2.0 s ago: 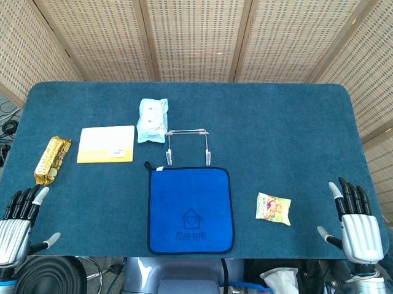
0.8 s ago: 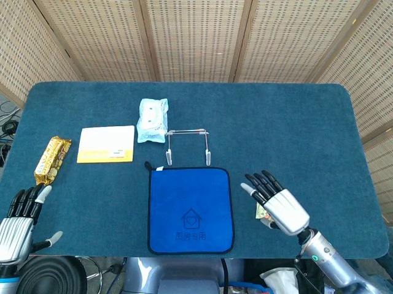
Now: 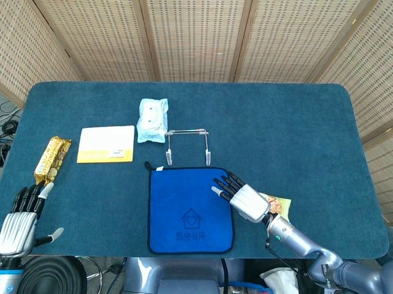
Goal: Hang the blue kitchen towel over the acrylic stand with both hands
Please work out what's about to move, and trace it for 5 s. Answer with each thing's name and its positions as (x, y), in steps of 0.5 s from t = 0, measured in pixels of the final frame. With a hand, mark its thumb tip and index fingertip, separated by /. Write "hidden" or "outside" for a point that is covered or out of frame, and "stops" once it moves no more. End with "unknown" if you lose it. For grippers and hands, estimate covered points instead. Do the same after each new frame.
left robot hand: (62, 230)/(52, 183) (63, 228)/(53, 183) (63, 228)/(53, 183) (63, 228)/(53, 182) (64, 228)/(54, 182) (66, 227)/(58, 182) (76, 224)/(75, 183) (107, 213)/(125, 191) (137, 209)/(159, 196) (146, 212)/(168, 198) (150, 211)/(172, 198)
right robot hand: (239, 212)/(212, 188) (234, 207)/(212, 185) (230, 205)/(208, 185) (222, 204)/(199, 183) (218, 202)/(202, 190) (214, 200)/(204, 194) (212, 200)/(206, 196) (211, 201)/(205, 198) (212, 200)/(206, 196) stops

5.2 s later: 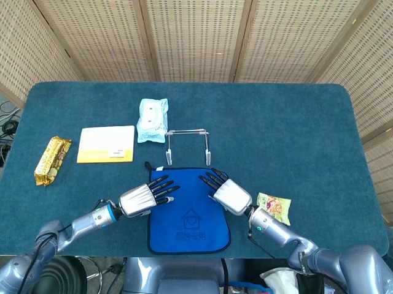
blue kitchen towel: (189, 210) (189, 210) (190, 210) (190, 210) (190, 207) (187, 194) (184, 175) (185, 156) (185, 136) (185, 135) (184, 139)
left robot hand: (151, 211)/(173, 198) (154, 209)/(171, 199) (158, 208)/(173, 200) (161, 206)/(171, 202) (161, 201)/(168, 198) (156, 187)/(162, 183) (154, 165)/(161, 159) (157, 142)/(163, 135) (156, 121)/(162, 114) (155, 120)/(160, 113) (154, 124)/(159, 117)
right robot hand: (215, 200)/(209, 195) (214, 200)/(208, 197) (216, 200)/(210, 195) (217, 200)/(211, 195) (218, 197)/(212, 193) (214, 184)/(208, 179) (209, 161)/(202, 154) (209, 136)/(202, 128) (211, 114)/(205, 105) (213, 113)/(208, 105) (216, 120)/(211, 112)

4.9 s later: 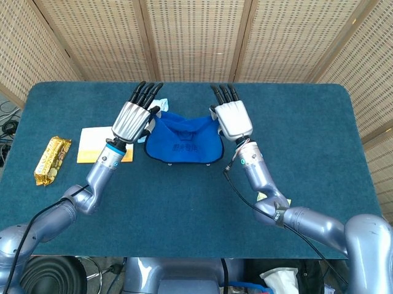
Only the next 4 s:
blue kitchen towel: (184, 138) (185, 142) (184, 144) stops
left robot hand: (154, 122)/(159, 115) (152, 130)/(157, 124) (149, 133)/(154, 127) (149, 136)/(154, 130) (148, 139)/(154, 127) (145, 144)/(157, 108) (126, 146)/(133, 106) (92, 168)/(86, 125) (68, 194)/(53, 149)
right robot hand: (216, 118)/(211, 110) (217, 125)/(213, 118) (218, 128)/(213, 121) (221, 131)/(216, 123) (222, 135)/(215, 120) (224, 145)/(213, 106) (241, 148)/(233, 107) (273, 169)/(270, 127) (290, 192)/(290, 149)

